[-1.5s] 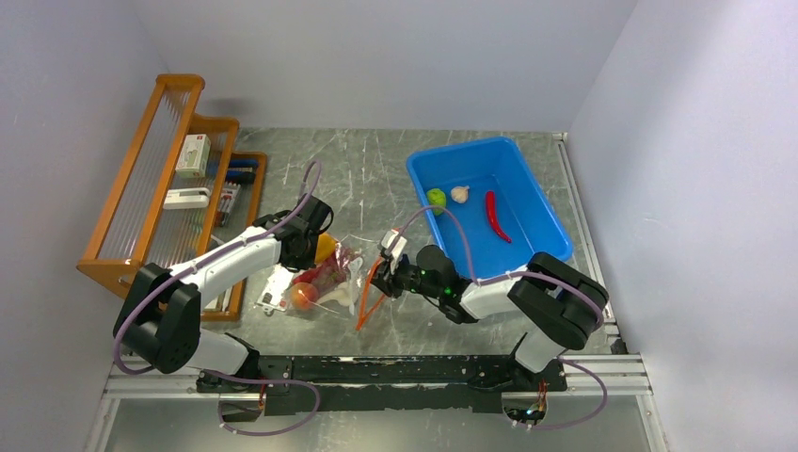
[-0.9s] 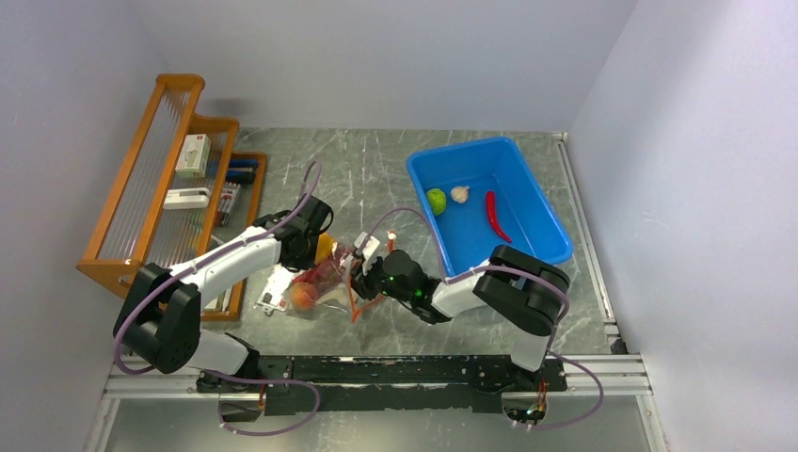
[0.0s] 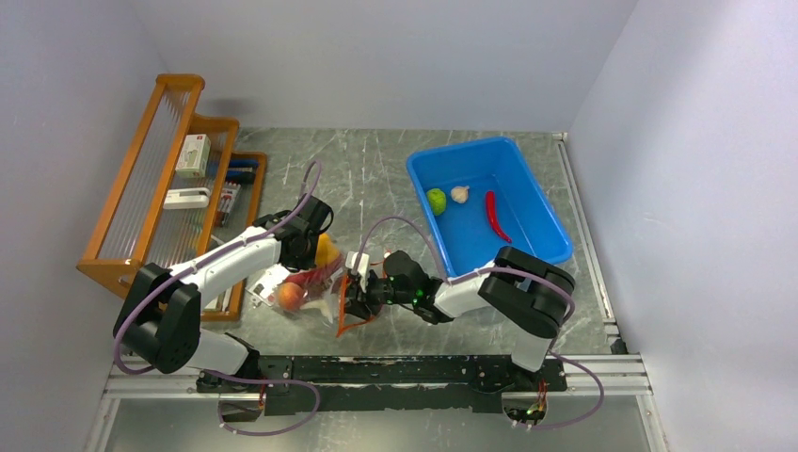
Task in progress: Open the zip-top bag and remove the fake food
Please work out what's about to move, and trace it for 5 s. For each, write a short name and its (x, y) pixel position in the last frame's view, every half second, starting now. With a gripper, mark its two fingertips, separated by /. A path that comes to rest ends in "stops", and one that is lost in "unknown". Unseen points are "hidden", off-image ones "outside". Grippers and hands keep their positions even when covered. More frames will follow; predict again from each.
white fake mushroom: (323, 305) (322, 306) (322, 307) (337, 306) (341, 304) (339, 302) (349, 298) (360, 292) stops
fake peach: (289, 295) (289, 294) (289, 293) (304, 299) stops
robot's left gripper: (302, 265)/(302, 265) (302, 265)/(302, 265) (302, 265)/(302, 265) (302, 266)/(302, 266) (296, 265)/(316, 268) (310, 269)/(318, 271) (310, 270)/(310, 270) stops
robot's right gripper: (339, 309)/(342, 295) (325, 313)/(328, 295) (330, 310)/(332, 301) (359, 299)/(361, 296) (345, 312)/(349, 297) (347, 303)/(348, 300) (358, 288)/(359, 285) (372, 293)/(376, 286) (354, 278)/(370, 264) (357, 295)/(373, 286) (359, 283)/(372, 278)

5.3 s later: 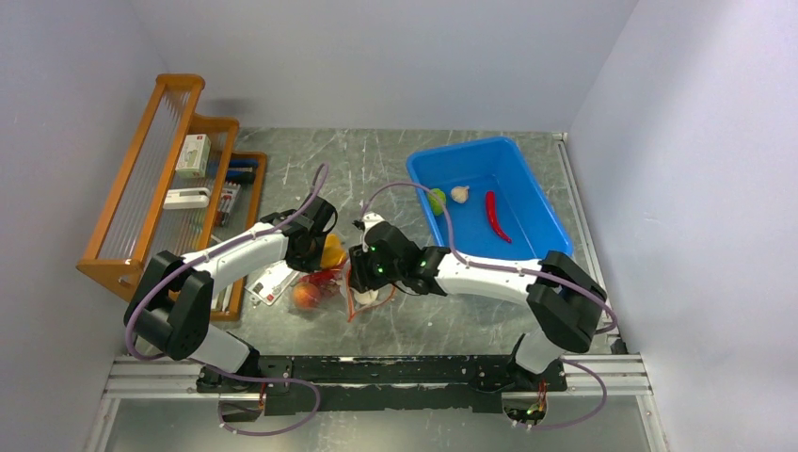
white fake mushroom: (365, 295) (368, 292) (370, 295) (376, 285) (383, 275) (402, 262) (433, 245) (469, 249) (501, 254) stops
robot's left gripper: (309, 270)/(309, 270) (309, 271)/(309, 271) (309, 271)/(309, 271) (309, 270)/(309, 270) (305, 263)/(306, 263) (291, 251)/(307, 253) (280, 245)/(307, 246) (270, 241)/(307, 240) (261, 238)/(298, 234) stops
robot's right gripper: (350, 282)/(361, 277) (349, 283)/(360, 276) (357, 282)/(362, 279) (366, 263)/(371, 262) (370, 257)/(375, 255) (390, 249)/(395, 247) (426, 225)/(432, 224) (486, 215)/(492, 216) (508, 234)/(513, 235) (492, 232)/(511, 237) (481, 200)/(516, 207)

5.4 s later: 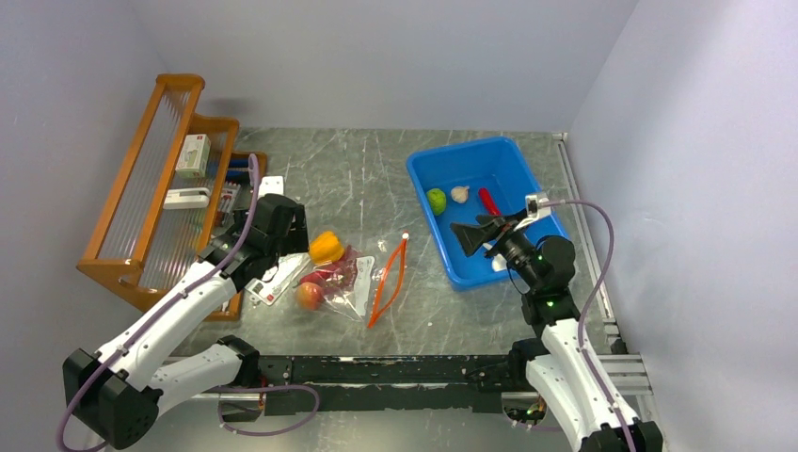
clear zip-top bag with orange zipper: (349, 276) (349, 276) (349, 276) (346, 275) (342, 275) (336, 272) (334, 268) (336, 266) stops
robot's left gripper: (261, 238)/(298, 235) (261, 239)/(299, 236) (262, 240)/(299, 237) (264, 240)/(301, 238) (286, 257)/(320, 261) (305, 266)/(314, 268) stops
robot's right gripper: (452, 222)/(477, 215) (418, 256)/(441, 227) (396, 288)/(409, 263) (385, 291)/(395, 273) (369, 276)/(387, 262) (358, 270)/(376, 266) (350, 264)/(369, 267) (361, 262)/(370, 263) (365, 266)/(380, 268) (343, 248)/(360, 253) (358, 262)/(364, 263)

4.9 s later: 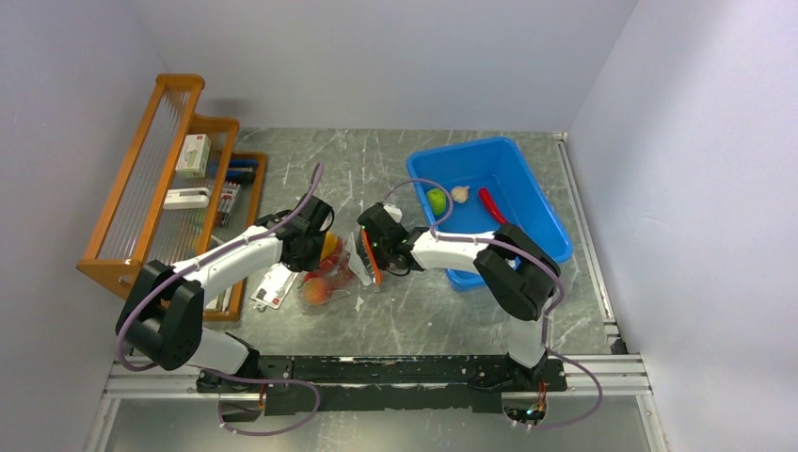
clear zip-top bag with orange zipper: (342, 263) (343, 263) (344, 263) (347, 262) (348, 262) (347, 262) (348, 262) (351, 262) (355, 259) (359, 254) (357, 251)
bunch of red fake grapes: (344, 272) (345, 273) (348, 273) (354, 274) (356, 274) (356, 274) (356, 274) (357, 273) (358, 268) (362, 264) (361, 262)
fake peach: (315, 291) (317, 291) (321, 289) (324, 288) (325, 288) (324, 288) (323, 288) (324, 288) (328, 287) (332, 286) (334, 285)
dark red fake chili pepper: (325, 265) (327, 265) (330, 264) (332, 263) (333, 263) (332, 263) (332, 262) (333, 263) (337, 261) stops
robot's right gripper: (353, 260)/(363, 263) (361, 265)/(371, 266) (353, 263)/(366, 266) (365, 267)/(368, 267) (376, 274)/(386, 274) (359, 264)/(376, 266) (365, 268)/(370, 270) (366, 272)/(370, 273) (370, 263)/(374, 264) (373, 263)/(382, 264) (366, 241)/(381, 245)

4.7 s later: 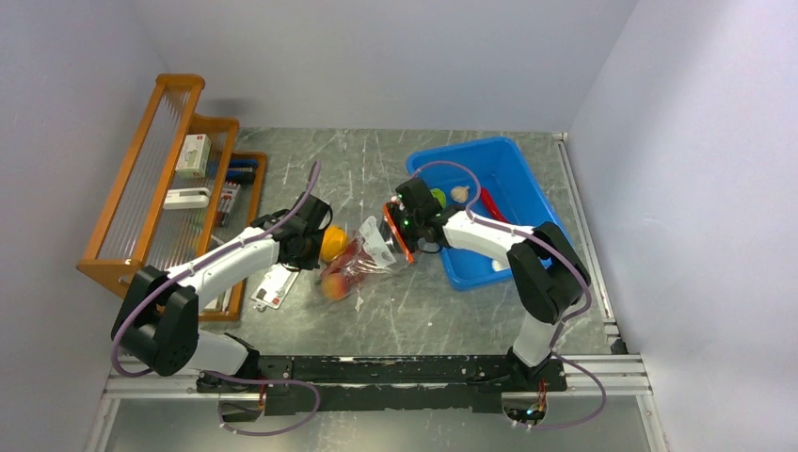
bunch of red fake grapes: (364, 262) (360, 263) (358, 264) (357, 264) (358, 262) (359, 261) (365, 261) (375, 256) (374, 257) (376, 255) (380, 246)
robot's left gripper: (309, 265)/(309, 265) (309, 265)/(309, 265) (309, 266)/(309, 266) (310, 266)/(310, 266) (310, 266)/(310, 266) (310, 266)/(310, 266) (310, 267)/(310, 267) (310, 268)/(310, 268) (298, 257)/(326, 255) (327, 279)/(343, 272) (328, 282)/(328, 282)
robot's right gripper: (373, 246)/(387, 250) (361, 248)/(377, 251) (377, 247)/(383, 247) (372, 245)/(374, 245) (361, 249)/(369, 250) (362, 254)/(380, 255) stops

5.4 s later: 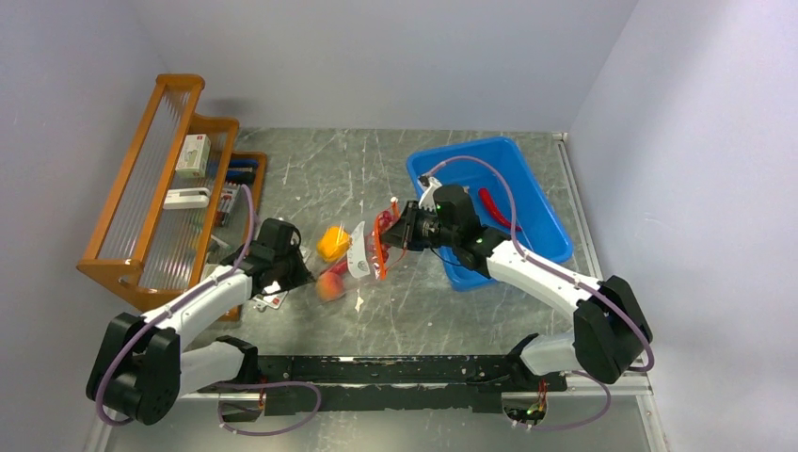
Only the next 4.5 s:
bunch of red fake grapes: (383, 237) (408, 232) (443, 224) (464, 223) stops
robot's left gripper: (313, 278)/(313, 278) (308, 279)/(308, 279) (299, 278)/(313, 271) (281, 250)/(310, 240) (268, 250)/(302, 247) (270, 252)/(304, 248) stops
robot's right gripper: (381, 238)/(383, 239) (399, 237)/(402, 236) (448, 210)/(451, 209) (477, 222)/(481, 222) (460, 227)/(475, 229) (443, 209)/(455, 208) (401, 254)/(409, 244) (408, 259)/(414, 250) (398, 262)/(404, 253) (378, 256)/(386, 250)

